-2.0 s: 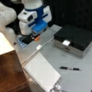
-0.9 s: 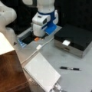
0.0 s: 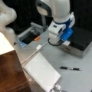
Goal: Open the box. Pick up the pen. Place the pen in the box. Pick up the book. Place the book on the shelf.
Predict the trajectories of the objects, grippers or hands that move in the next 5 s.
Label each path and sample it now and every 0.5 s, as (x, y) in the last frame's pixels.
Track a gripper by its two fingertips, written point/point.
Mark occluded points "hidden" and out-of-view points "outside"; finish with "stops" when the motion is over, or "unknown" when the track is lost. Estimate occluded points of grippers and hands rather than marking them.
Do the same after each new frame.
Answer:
gripper: (60, 42)/(67, 34) (63, 46)/(70, 37) (64, 48)/(70, 38) (65, 50)/(69, 39) (65, 49)/(69, 39) (65, 49)/(68, 38) (66, 47)/(69, 36) (65, 47)/(68, 36) (65, 44)/(67, 38) (66, 41)/(66, 40) (66, 41)/(67, 40)

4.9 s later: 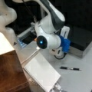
black and grey hinged box: (75, 41) (75, 40) (75, 39) (76, 37) (76, 35) (77, 34) (77, 33) (77, 33) stops
gripper: (66, 42)/(67, 40) (67, 39)/(67, 37) (69, 31)/(70, 29) (75, 15)/(76, 14) (77, 12)/(78, 10) (80, 8)/(80, 6) (82, 10)/(84, 4) (82, 14)/(86, 2) (82, 14)/(86, 2) (81, 14)/(85, 2) (79, 20)/(83, 9)

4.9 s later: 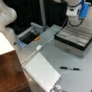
gripper: (79, 18)/(83, 7) (78, 24)/(82, 15) (76, 32)/(78, 24) (73, 42)/(74, 34) (72, 52)/(70, 43) (72, 59)/(68, 50) (72, 65)/(67, 56) (71, 68)/(67, 59) (72, 73)/(67, 64) (72, 75)/(67, 65) (72, 75)/(67, 65)

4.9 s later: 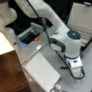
black pen: (70, 69) (70, 68) (70, 68) (70, 67) (66, 60) (64, 52) (65, 44) (66, 38) (70, 33) (74, 32) (75, 34)
gripper: (72, 75)/(67, 65) (71, 73)/(68, 66) (70, 70)/(69, 69) (69, 68)/(69, 67) (65, 61)/(65, 60) (63, 53)/(63, 51) (63, 44)/(63, 43) (65, 38)/(66, 37) (69, 33)/(70, 32) (74, 33)/(74, 32) (75, 35)/(76, 34)

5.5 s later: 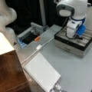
gripper: (74, 36)/(78, 32) (71, 34)/(77, 28) (66, 32)/(72, 27) (60, 38)/(65, 33) (56, 40)/(60, 38) (52, 45)/(55, 44) (47, 49)/(48, 50) (44, 52)/(43, 54) (42, 54)/(41, 56) (42, 58)/(42, 60) (43, 59)/(42, 61)

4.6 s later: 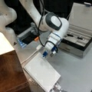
white spiral notebook: (43, 72) (43, 72) (43, 72) (43, 72) (43, 73) (43, 71) (43, 68) (45, 65) (47, 61) (44, 54) (37, 46)
gripper: (43, 58)/(42, 61) (43, 59)/(42, 61) (42, 60)/(41, 62) (42, 61)/(41, 62) (42, 61)/(42, 61) (42, 60)/(42, 60) (43, 56)/(42, 56) (45, 53)/(44, 54) (47, 48)/(46, 49) (46, 42)/(45, 43) (38, 31)/(38, 31)

